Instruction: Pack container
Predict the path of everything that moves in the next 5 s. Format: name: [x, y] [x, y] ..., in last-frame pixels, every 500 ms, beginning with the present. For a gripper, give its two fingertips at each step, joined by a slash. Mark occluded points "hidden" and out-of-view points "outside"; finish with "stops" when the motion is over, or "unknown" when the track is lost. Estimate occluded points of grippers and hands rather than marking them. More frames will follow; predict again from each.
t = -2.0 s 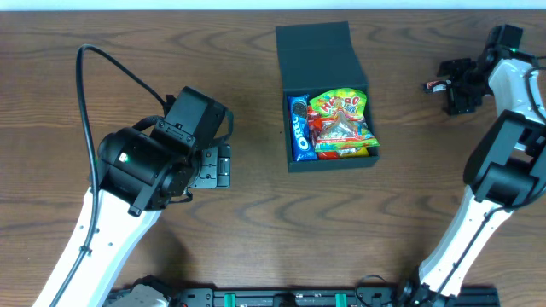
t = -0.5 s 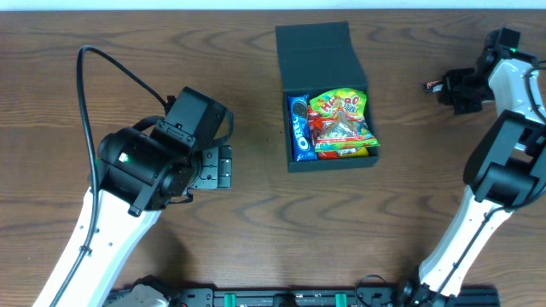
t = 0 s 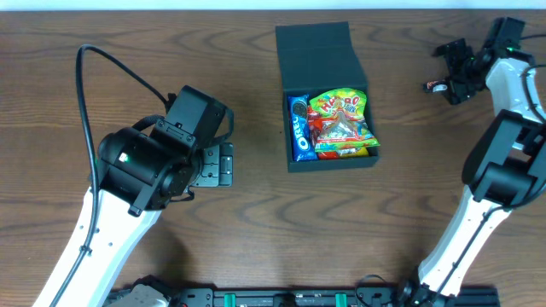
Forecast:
small Mars chocolate bar: [438, 86] [438, 86] [438, 86] [439, 87] [440, 90] [452, 83] [441, 72] [374, 87] [340, 107] [325, 123] [320, 129]
robot's left gripper: [167, 160]/[219, 162] [168, 158]/[220, 160] [172, 159]/[223, 161] [174, 160]/[225, 164] [174, 160]/[225, 164] [174, 161]/[225, 165] [172, 162]/[223, 167] [131, 183]/[188, 182] stops
robot's right gripper: [434, 55]/[443, 90] [435, 59]/[443, 95] [439, 72]/[447, 107] [437, 73]/[443, 109] [436, 88]/[438, 98] [446, 87]/[447, 88] [490, 40]/[490, 41] [371, 81]/[371, 81] [341, 100]/[341, 100] [321, 121]/[322, 121] [317, 130]/[317, 130]

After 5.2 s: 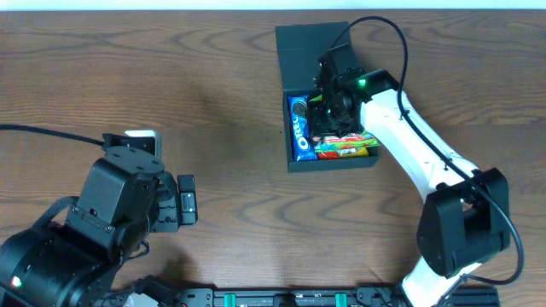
small Mars chocolate bar: [319, 130] [317, 127] [317, 127] [317, 127] [317, 127] [317, 127] [322, 125] [325, 126] [328, 129] [330, 140] [331, 142]
dark green box with hinged lid: [327, 99] [327, 99] [327, 99] [327, 99] [327, 99] [327, 99] [334, 97] [342, 92] [346, 89] [344, 94] [343, 104]
robot's left gripper: [131, 182]/[189, 182] [132, 180]/[190, 179] [161, 138]/[215, 135] [226, 79]/[263, 70] [265, 76]/[294, 64] [280, 85]/[309, 72] [298, 74]/[324, 63] [314, 62]/[333, 55] [305, 71]/[322, 63] [302, 73]/[327, 78] [296, 91]/[326, 103]
robot's right gripper: [310, 129]/[324, 129] [299, 117]/[340, 119] [376, 111]/[426, 121] [398, 139]/[443, 156] [407, 137]/[452, 157] [408, 136]/[452, 156] [408, 136]/[452, 156] [408, 133]/[452, 153] [408, 130]/[452, 150] [407, 129]/[451, 149] [404, 134]/[447, 153]

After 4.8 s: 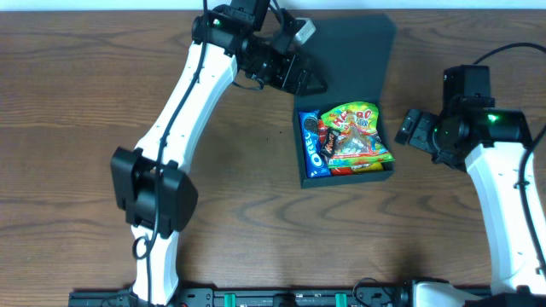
dark green box with hinged lid: [345, 101] [340, 110] [340, 112] [342, 109] [344, 106] [348, 100] [351, 96] [348, 125] [346, 140] stops
robot's left gripper: [296, 81]/[324, 89] [290, 83]/[323, 99] [262, 90]/[288, 83] [296, 90]/[320, 82] [313, 70]/[333, 64] [319, 63]/[336, 63] [317, 60]/[339, 69] [324, 85]/[350, 101] [303, 105]/[333, 122] [217, 122]/[261, 142] [232, 179]/[271, 192]
robot's right gripper: [404, 133]/[447, 153] [416, 127]/[463, 148] [420, 124]/[467, 145] [420, 124]/[466, 145] [418, 124]/[464, 145] [416, 122]/[461, 142] [416, 121]/[462, 141] [417, 117]/[464, 136] [405, 122]/[451, 137] [358, 131]/[406, 131] [345, 132]/[388, 134]

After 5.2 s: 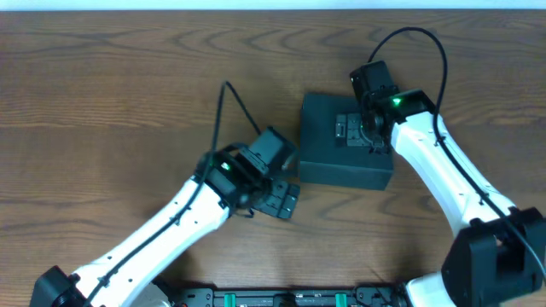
dark green box with hinged lid: [346, 141] [346, 143] [346, 145] [346, 144] [346, 142] [346, 139] [346, 136] [346, 136] [346, 136] [344, 136] [331, 134]
robot's left gripper: [250, 185]/[288, 201] [260, 187]/[300, 203] [262, 178]/[298, 192] [292, 179]/[327, 196] [292, 176]/[327, 188] [294, 167]/[330, 178] [292, 162]/[327, 175] [229, 126]/[273, 128] [232, 136]/[270, 134] [254, 147]/[291, 150] [245, 152]/[282, 155]
robot's right gripper: [344, 137]/[387, 138] [349, 142]/[390, 146] [349, 142]/[390, 146] [348, 142]/[390, 146] [348, 142]/[390, 146] [351, 139]/[392, 143] [352, 142]/[394, 146] [393, 139]/[437, 155] [417, 131]/[454, 154] [403, 132]/[439, 152] [379, 119]/[414, 135]

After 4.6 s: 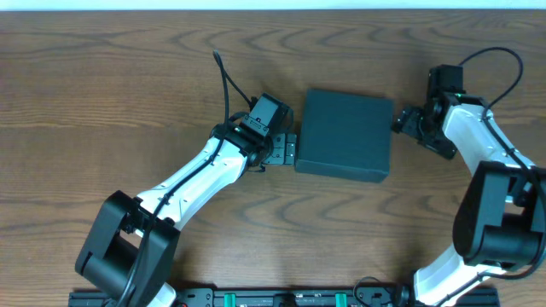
dark green box with hinged lid: [344, 136] [328, 133] [316, 136] [301, 136] [289, 136] [283, 137] stops
robot's left gripper: [252, 146]/[289, 149] [243, 152]/[281, 155] [229, 149]/[267, 150] [214, 148]/[252, 148] [200, 145]/[239, 145] [197, 144]/[235, 144] [194, 144]/[233, 145] [185, 134]/[228, 136] [181, 129]/[218, 125] [185, 119]/[221, 115] [196, 119]/[232, 117]
robot's right gripper: [402, 128]/[437, 147] [377, 119]/[412, 135] [364, 123]/[399, 138] [348, 121]/[384, 135] [336, 123]/[372, 137] [333, 123]/[369, 138] [328, 123]/[365, 137] [326, 132]/[368, 144] [345, 137]/[387, 147] [332, 154]/[372, 160] [329, 163]/[370, 167]

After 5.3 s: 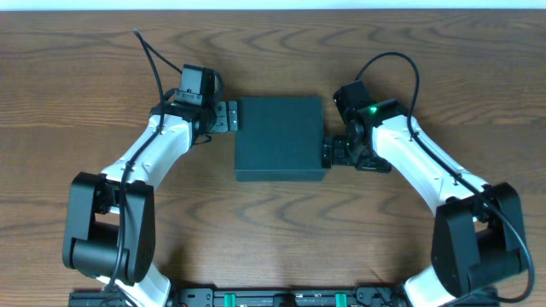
robot's left gripper: [197, 118]/[233, 116] [195, 121]/[231, 119] [161, 129]/[204, 126] [131, 169]/[183, 164] [122, 220]/[172, 213] [122, 231]/[172, 224] stops
robot's right gripper: [329, 164]/[369, 167] [331, 161]/[372, 165] [355, 149]/[401, 154] [397, 182]/[451, 182] [412, 211]/[465, 206] [408, 232]/[461, 228] [408, 215]/[462, 208] [379, 221]/[423, 216] [375, 224]/[420, 213] [371, 233]/[413, 220] [370, 233]/[413, 220]

